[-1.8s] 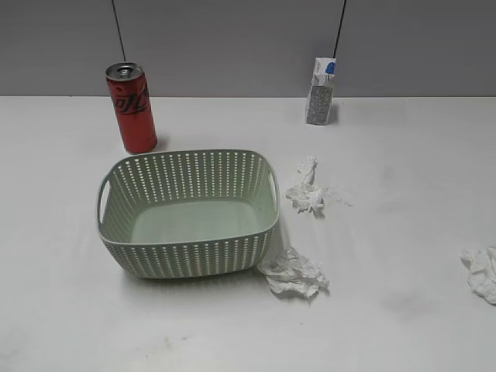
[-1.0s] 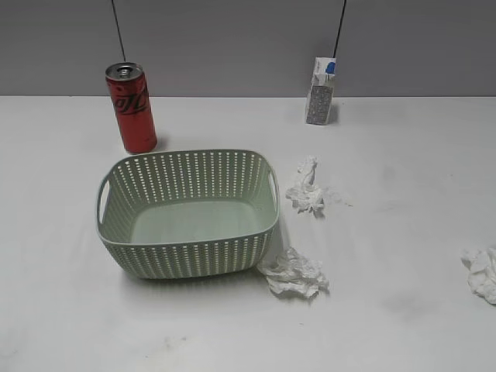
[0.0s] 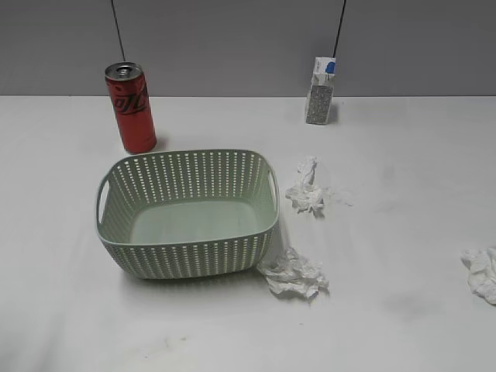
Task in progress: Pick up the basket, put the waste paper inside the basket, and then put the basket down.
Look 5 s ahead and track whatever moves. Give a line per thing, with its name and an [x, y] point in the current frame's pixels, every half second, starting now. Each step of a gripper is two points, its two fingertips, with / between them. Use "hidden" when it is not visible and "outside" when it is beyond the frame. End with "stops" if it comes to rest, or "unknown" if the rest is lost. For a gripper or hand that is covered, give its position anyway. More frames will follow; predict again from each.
green perforated basket: [188, 213] [188, 213] [185, 213] [181, 214] [174, 206] [165, 195] [156, 185] [154, 183] stops
crumpled white paper: [484, 274] [484, 274] [484, 274] [484, 274] [484, 274] [484, 274] [484, 274] [463, 241] [436, 199] [292, 204] [172, 210]
robot's left gripper: outside [16, 172]/[61, 170] [78, 207]/[120, 211] [102, 217]/[114, 218] [99, 193]/[99, 193] [84, 168]/[84, 168] [82, 171]/[82, 171] [82, 172]/[82, 172] [79, 175]/[79, 175] stops
robot's right gripper: outside outside outside outside outside outside [471, 279]/outside [459, 280]/[491, 280] [425, 210]/[425, 210] [206, 73]/[207, 73] [156, 155]/[203, 138]

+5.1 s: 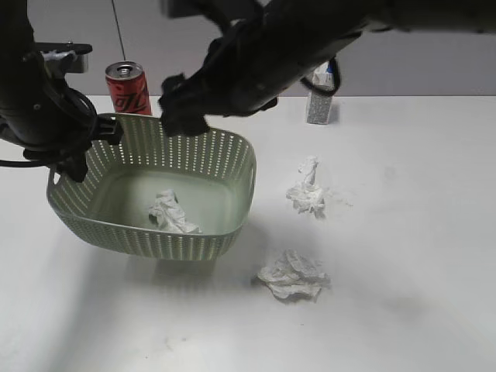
green perforated basket: [152, 187] [151, 187] [151, 188] [156, 185] [158, 183] [160, 182] [158, 184] [130, 184] [127, 183] [135, 179] [154, 178]
crumpled white paper: [172, 213] [172, 213] [171, 213] [177, 211] [179, 209] [180, 207] [167, 213] [137, 214] [136, 212] [145, 207] [161, 206]
twisted white paper: [306, 189] [306, 189] [306, 189] [307, 192] [300, 88] [217, 113] [195, 186] [172, 201] [170, 198] [178, 194] [194, 193]
crumpled white paper: [294, 274] [294, 274] [294, 274] [294, 274] [294, 274] [294, 274] [294, 274] [294, 274] [295, 276] [291, 258] [268, 150]
robot's left gripper: [79, 176]/[79, 176] [78, 177]/[78, 177] [78, 177]/[78, 177] [82, 176]/[82, 176] [83, 176]/[83, 176] [86, 174]/[86, 174] [86, 176]/[86, 176] [58, 176]/[58, 176] [54, 179]/[54, 179] [60, 175]/[60, 175] [66, 179]/[66, 179]
robot's right gripper: [169, 131]/[218, 115] [309, 130]/[347, 127] [296, 180]/[329, 179] [292, 198]/[317, 193] [308, 108]/[308, 108] [198, 91]/[200, 91] [177, 142]/[221, 120] [288, 181]/[326, 151] [277, 252]/[312, 227] [290, 272]/[308, 258] [303, 209]/[303, 209]

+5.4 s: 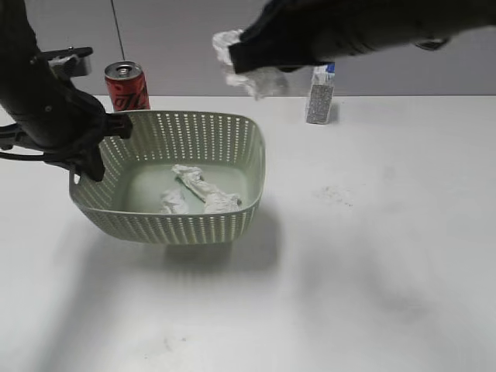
green perforated basket: [168, 177] [181, 174] [193, 171] [205, 171] [215, 173] [223, 175] stops
crumpled white paper: [174, 205] [186, 200] [198, 196] [208, 194] [215, 194] [222, 194] stops
twisted white paper: [208, 191] [215, 188] [221, 184] [227, 183] [231, 184] stops
crumpled white paper: [249, 64] [252, 110] [256, 157] [261, 176] [267, 178] [272, 180] stops
robot's left gripper: [97, 177]/[97, 177] [108, 172]/[108, 172] [113, 173]/[113, 173] [160, 172]/[161, 172] [140, 177]/[179, 174] [38, 136]/[83, 132] outside outside outside outside outside
robot's right gripper: [249, 48]/[249, 48] [188, 147]/[223, 124] [247, 70]/[288, 57] [317, 80]/[357, 70] [317, 77]/[357, 67] [364, 74]/[406, 68] [442, 114]/[489, 107] outside outside outside outside

